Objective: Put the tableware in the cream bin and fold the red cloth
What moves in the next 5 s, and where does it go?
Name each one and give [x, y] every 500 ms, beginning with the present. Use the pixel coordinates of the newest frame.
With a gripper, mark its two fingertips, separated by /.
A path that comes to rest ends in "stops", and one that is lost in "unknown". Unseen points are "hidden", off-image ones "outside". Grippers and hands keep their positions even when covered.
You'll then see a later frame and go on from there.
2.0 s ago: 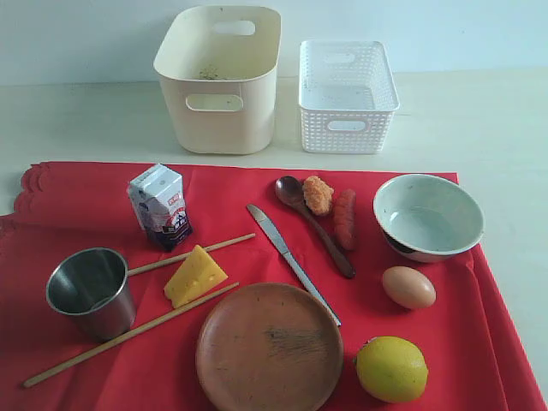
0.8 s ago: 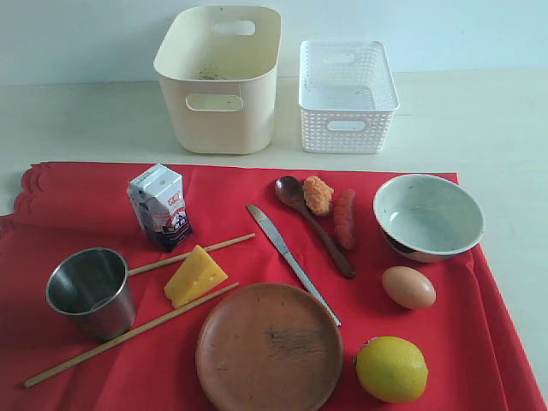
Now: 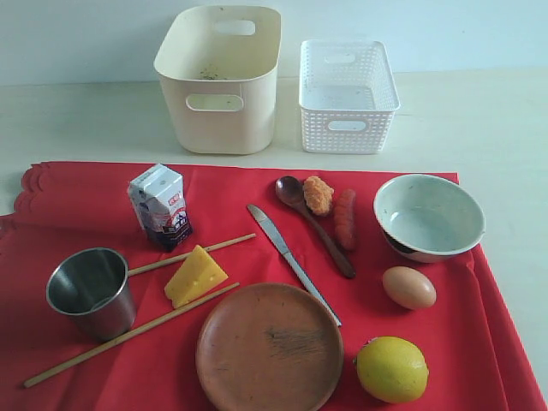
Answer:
orange fried nugget: [318, 195] [318, 195] [318, 195] [318, 195] [318, 195] [316, 194] [314, 172] [312, 135] [324, 132] [337, 128] [349, 125]
red sausage: [345, 219] [345, 219] [345, 219] [345, 219] [345, 219] [353, 223] stops
robot's right gripper: outside outside [453, 103]/[453, 103] [311, 170]/[338, 162] [300, 190]/[334, 173] [306, 209]/[334, 193] [305, 206]/[331, 192] [301, 147]/[330, 132] [313, 37]/[314, 37] [318, 42]/[318, 42] [314, 44]/[339, 35]

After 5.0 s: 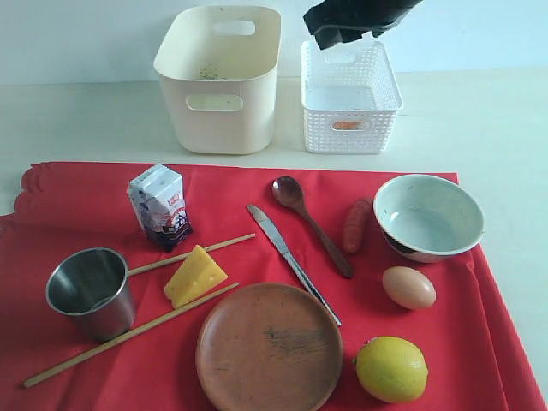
yellow lemon: [391, 369] [391, 369] [391, 369] [391, 369] [391, 369] [391, 369] [368, 270] [344, 171] [348, 36] [349, 54] [337, 71]
robot's right gripper: [314, 44]/[339, 35] [364, 120]/[392, 110] [389, 248]/[412, 227] [399, 351]/[414, 285] [393, 379]/[398, 313] [392, 387]/[393, 316] outside/[384, 361] [353, 346]/[358, 288] [322, 70]/[361, 31] [320, 75]/[356, 61] [316, 82]/[350, 69]

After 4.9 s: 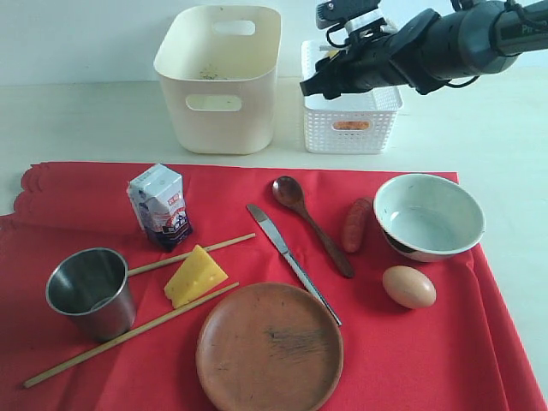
orange fried nugget: [349, 125] [353, 120] [356, 118] [356, 117] hidden hidden hidden [356, 117] [356, 117] [356, 117] [360, 114]
yellow lemon: [339, 63] [330, 100] [354, 83] [357, 80] hidden hidden hidden hidden [357, 80] stops
blue and white milk carton: [161, 207] [161, 207] [161, 207] [161, 207] [161, 207] [161, 207] [163, 206] [153, 178] [231, 33] [309, 51] [340, 74]
robot's right gripper: [315, 83]/[349, 70] [312, 80]/[356, 66] outside [245, 129]/[267, 87] [150, 204]/[176, 147] [129, 198]/[173, 154] [142, 208]/[169, 181] [129, 176]/[158, 148] [212, 5]/outside [325, 1]/outside [325, 66]/[358, 59]

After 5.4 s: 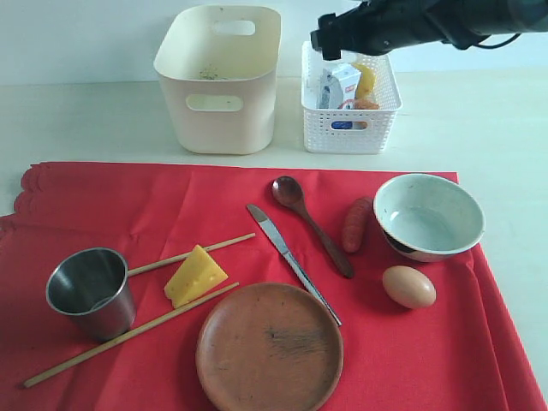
yellow cheese wedge: [194, 277] [194, 277] [194, 277] [194, 277] [191, 270] [185, 259] [193, 227] [259, 115] [348, 60] [361, 39] [355, 53]
robot's right gripper: [314, 47]/[366, 38] outside [234, 164]/[252, 124] [196, 299]/[193, 238] [194, 303]/[192, 243] [196, 289]/[195, 261] [186, 249]/[187, 219] [263, 131]/[272, 101] [369, 53]/[392, 35] [356, 50]/[379, 34] [346, 66]/[369, 54]

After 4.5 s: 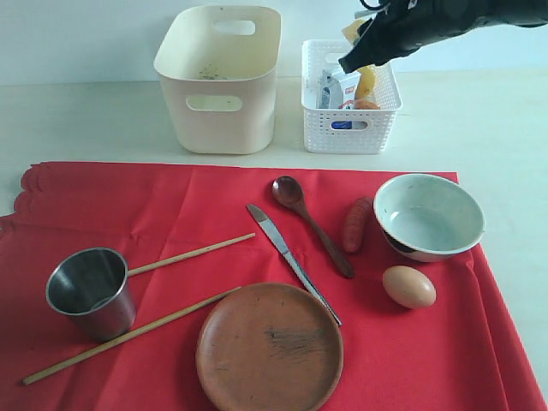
yellow cheese wedge: [361, 39] [355, 53] [356, 75] [358, 97] [360, 115] [360, 115] [360, 115] [360, 115] hidden hidden hidden
robot's right gripper: [356, 50]/[379, 34] [346, 66]/[369, 54] [349, 71]/[373, 62] [342, 87]/[388, 71] [360, 25]/[414, 7] [351, 48]/[383, 43] [256, 139]/[282, 122] [263, 194]/[287, 176] [288, 225]/[311, 207] [298, 219]/[323, 201] [322, 183]/[352, 165]

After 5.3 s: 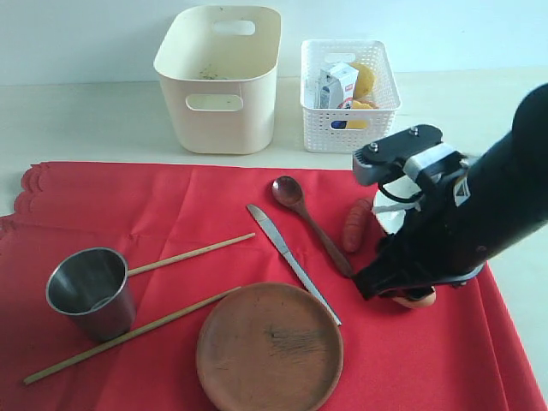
brown egg: [408, 287] [408, 287] [408, 287] [401, 263] [387, 166] [373, 41] hidden [350, 110] [343, 120] stops
robot's right gripper: [375, 289]/[409, 270] [390, 280]/[433, 256] [378, 298]/[425, 272] [382, 306]/[417, 288] [358, 204]/[398, 191] [356, 50]/[395, 41] [328, 70]/[359, 66] [323, 83]/[362, 80] [326, 78]/[382, 68] [357, 22]/[420, 6] [324, 67]/[372, 51]

